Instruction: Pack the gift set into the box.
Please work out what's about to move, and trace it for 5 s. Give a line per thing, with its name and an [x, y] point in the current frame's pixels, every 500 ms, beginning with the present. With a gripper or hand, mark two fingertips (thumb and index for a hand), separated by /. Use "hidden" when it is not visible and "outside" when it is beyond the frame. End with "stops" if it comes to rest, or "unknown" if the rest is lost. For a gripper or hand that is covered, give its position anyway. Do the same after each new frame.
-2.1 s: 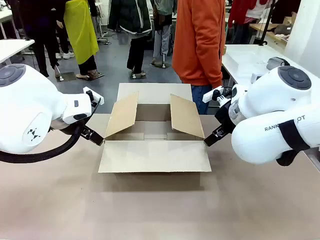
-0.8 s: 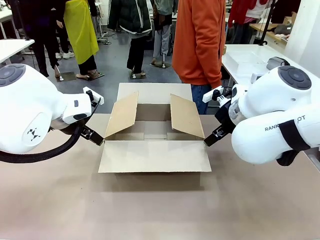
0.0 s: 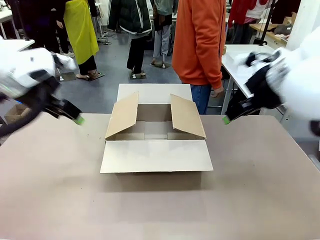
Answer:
gray zippered pencil case: hidden hidden hidden [279, 67] [279, 67] [279, 67] [278, 58] [277, 49] [277, 41] [245, 55] [238, 62]
white marker with black cap: hidden hidden hidden hidden [247, 47] [238, 61] hidden hidden hidden hidden hidden
hand on the left: [219, 95]/[213, 97] [215, 96]/[208, 97] [210, 97]/[202, 97] [211, 97]/[204, 97] [221, 94]/[214, 95] [218, 95]/[211, 97] outside outside outside outside outside
hand on the right: outside outside outside [260, 56]/[265, 56] [246, 46]/[251, 45] [235, 59]/[239, 61] [247, 52]/[252, 53] [258, 46]/[264, 44] [270, 40]/[276, 35] [241, 51]/[246, 49] [241, 54]/[245, 55]
robot's left gripper: [79, 122]/[58, 115] [1, 93]/outside outside outside [24, 93]/[15, 107] [89, 108]/[72, 114] [112, 103]/[90, 109] [133, 94]/[107, 96] [134, 93]/[108, 95] [141, 95]/[116, 93] [143, 101]/[121, 97]
robot's right gripper: [246, 114]/[226, 120] [307, 114]/[302, 96] outside outside [305, 98]/[299, 79] [245, 100]/[230, 90] [222, 106]/[202, 101] [207, 120]/[184, 119] stops

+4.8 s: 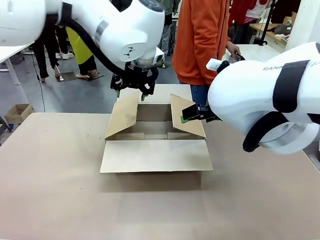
red and black pen: hidden hidden hidden hidden [262, 45] [246, 52] hidden hidden hidden hidden hidden
hand on the left: outside outside [210, 100]/[204, 99] [206, 101]/[200, 100] outside outside outside outside [211, 101]/[203, 101] [220, 101]/[211, 101] [219, 97]/[212, 99]
hand on the right: [234, 58]/[240, 56] [250, 49]/[254, 53] [270, 61]/[277, 62] [268, 60]/[275, 60] [261, 44]/[270, 42] [244, 52]/[249, 51] [245, 55]/[250, 56] [260, 53]/[267, 52] [258, 71]/[266, 76] outside outside
robot's left gripper: [142, 99]/[119, 95] [141, 105]/[119, 100] [139, 108]/[118, 103] [134, 100]/[112, 94] [115, 93]/[91, 90] [98, 102]/[76, 105] [97, 109]/[80, 115] [96, 105]/[77, 111] stops
robot's right gripper: [206, 121]/[183, 120] [206, 121]/[183, 120] [206, 121]/[183, 120] [206, 121]/[183, 120] [206, 121]/[183, 120] [206, 121]/[183, 120] [206, 121]/[183, 120] [205, 120]/[182, 121] [205, 100]/[180, 105] [207, 99]/[182, 106] [188, 107]/[165, 111]

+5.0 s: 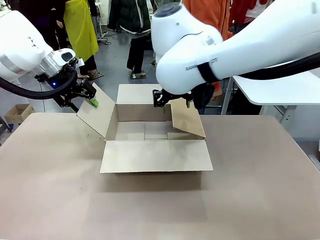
white plastic basket: hidden hidden hidden hidden hidden [238, 59] [228, 61] [217, 68] [192, 75] [167, 83] [156, 94]
gray zippered pencil case: hidden hidden hidden hidden hidden [234, 52] [223, 55] [213, 62] [188, 68] [163, 75] [153, 86]
white digital clock: hidden hidden hidden hidden hidden [238, 56] [228, 60] [216, 67] [189, 75] [161, 83] [150, 95]
white marker with black cap: hidden hidden hidden hidden hidden hidden hidden hidden hidden [182, 90] [181, 98]
red and black pen: hidden hidden hidden hidden hidden hidden hidden hidden hidden [178, 91] [177, 99]
hand on the left: [219, 97]/[212, 99] [219, 92]/[213, 92] outside outside outside [224, 49]/[229, 56] [210, 52]/[215, 59] [197, 59]/[202, 66] [167, 63]/[167, 69] [137, 67]/[132, 73] [129, 68]/[125, 74]
hand on the right: outside outside outside outside outside [242, 41]/[249, 43] [238, 46]/[243, 49] [232, 52]/[237, 55] [215, 60]/[220, 65] [198, 69]/[203, 74] [187, 71]/[191, 77]
robot's right gripper: [188, 107]/[165, 111] [187, 113]/[166, 118] [190, 113]/[169, 118] [204, 102]/[182, 106] [219, 103]/[195, 102] [228, 115]/[207, 107] stops

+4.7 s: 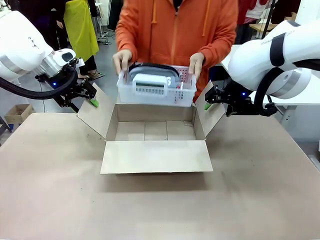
white plastic basket: [157, 86] [156, 99] [155, 113] [154, 127] [154, 127] [154, 127] [154, 127] [154, 127] hidden hidden hidden
gray zippered pencil case: [154, 77] [152, 92] [150, 107] [149, 122] [149, 122] [149, 122] [149, 122] [149, 122] hidden hidden hidden
white digital clock: [150, 86] [149, 101] [148, 117] [147, 133] [147, 133] [147, 133] [147, 133] [147, 133] hidden hidden hidden
white marker with black cap: [182, 90] [180, 104] [179, 117] [178, 131] [178, 131] [178, 131] [178, 131] hidden hidden hidden hidden
red and black pen: [178, 91] [177, 105] [175, 118] [174, 132] [174, 132] [174, 132] [174, 132] hidden hidden hidden hidden
hand on the left: [125, 69]/[118, 74] [132, 68]/[130, 73] [139, 67]/[141, 73] [146, 65]/[152, 72] outside outside [118, 87]/[117, 103] [119, 100]/[119, 109] [120, 113]/[118, 120] [120, 119]/[115, 132] [127, 117]/[116, 130]
hand on the right: [191, 72]/[197, 78] [184, 71]/[188, 77] [177, 70]/[179, 75] [170, 68]/[170, 74] [183, 88]/[185, 93] [195, 104]/[198, 109] [191, 101]/[196, 105] [186, 100]/[195, 109] [178, 102]/[189, 112] [168, 104]/[177, 110] [167, 113]/[175, 119]
robot's left gripper: [96, 105]/[77, 111] [96, 105]/[77, 111] [96, 105]/[77, 111] [96, 105]/[77, 111] [57, 76]/[54, 91] outside/[9, 103] outside/[5, 92] outside/[7, 95] stops
robot's right gripper: [228, 115]/[207, 108] [228, 115]/[207, 108] [228, 115]/[207, 108] [227, 114]/[207, 107] [261, 73]/[254, 49] [298, 110]/[313, 84] [302, 97]/[319, 69] stops

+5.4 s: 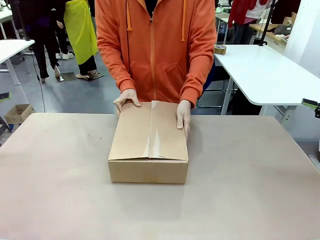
hand on the left: [140, 106]/[120, 111] [141, 106]/[119, 115] [141, 106]/[118, 117] [141, 106]/[118, 117] [141, 106]/[118, 117] [141, 106]/[118, 117] [141, 106]/[118, 117] [141, 106]/[118, 117] [141, 106]/[118, 117] [137, 104]/[120, 112] [140, 103]/[133, 108]
hand on the right: [179, 127]/[186, 139] [176, 117]/[185, 129] [174, 110]/[183, 121] [174, 110]/[183, 121] [174, 111]/[183, 121] [174, 111]/[183, 121] [174, 111]/[183, 121] [174, 111]/[183, 121] [174, 111]/[183, 121] [175, 107]/[183, 115] [183, 97]/[188, 100]
robot's left gripper: outside/[7, 95] outside/[7, 95] [55, 105]/[69, 112] [69, 128]/[84, 122] [78, 126]/[91, 121] [118, 146]/[131, 127] [125, 139]/[133, 121] [127, 138]/[131, 121] [130, 139]/[134, 123] stops
robot's right gripper: [302, 99]/[318, 71] [302, 99]/[318, 71] [245, 101]/[260, 79] [224, 125]/[242, 115] [211, 127]/[225, 127] [172, 114]/[174, 131] [159, 117]/[159, 133] [163, 123]/[162, 137] [167, 123]/[166, 136] stops

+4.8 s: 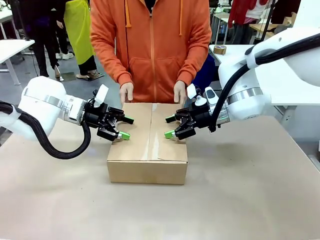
roll of brown packing tape: [219, 49] [219, 49] [219, 49] [216, 44] [191, 53] [152, 64] [159, 80] [155, 86] [154, 89] stops
hand on the left: [130, 100]/[123, 105] [153, 107]/[148, 112] [167, 103]/[160, 104] [202, 59]/[202, 63] [194, 45]/[195, 52] [147, 60]/[151, 65] [146, 85]/[142, 89] [147, 169]/[142, 172] [151, 176]/[145, 182] [168, 161]/[155, 175] [167, 139]/[155, 157]
hand on the right: [176, 101]/[182, 106] [194, 89]/[198, 92] [213, 57]/[218, 54] [218, 39]/[220, 45] [197, 54]/[191, 59] [157, 57]/[158, 65] [160, 67]/[167, 78] [154, 86]/[162, 94] [153, 91]/[161, 97] [153, 91]/[161, 98] [152, 88]/[160, 96]

